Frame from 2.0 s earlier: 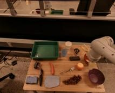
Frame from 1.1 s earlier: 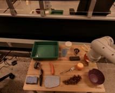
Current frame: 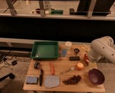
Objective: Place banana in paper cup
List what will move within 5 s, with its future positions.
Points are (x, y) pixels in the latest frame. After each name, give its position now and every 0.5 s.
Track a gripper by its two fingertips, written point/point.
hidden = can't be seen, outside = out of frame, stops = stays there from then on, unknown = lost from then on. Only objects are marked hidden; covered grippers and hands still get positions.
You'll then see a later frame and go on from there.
robot's right gripper: (90, 68)/(86, 54) (88, 65)/(86, 52) (87, 62)/(85, 50) (87, 59)/(86, 48) (86, 56)/(86, 45) (85, 54)/(85, 44) (85, 54)/(86, 44) (83, 52)/(84, 42) (83, 50)/(85, 40) (85, 51)/(88, 42) (84, 50)/(87, 42)

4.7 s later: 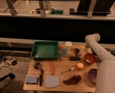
yellow peeled banana: (86, 48) (86, 48) (86, 48) (86, 49) (86, 49) (86, 49) (86, 50) (86, 50) (86, 49) (88, 46) (85, 45)
robot's right gripper: (84, 51)/(88, 42) (84, 50)/(87, 42) (85, 52)/(87, 43) (86, 52)/(88, 43) (86, 52)/(88, 43) (86, 52)/(88, 44) (86, 51)/(87, 46) (87, 49)/(87, 48) (87, 47)/(87, 46) (88, 44)/(88, 44) (88, 42)/(88, 42)

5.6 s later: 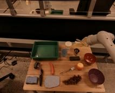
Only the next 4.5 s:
yellow peeled banana: (82, 43) (78, 43) (75, 42) (72, 42) (70, 42) (69, 42) (68, 42) (67, 42) (67, 43) (68, 44)
robot's right gripper: (82, 41)/(82, 40) (79, 40)/(79, 39) (76, 39)/(76, 39) (73, 39)/(73, 39) (71, 39)/(71, 39) (69, 39)/(69, 38) (68, 38)/(68, 38) (68, 39)/(68, 38) (68, 42)/(68, 35) (68, 44)/(68, 33)

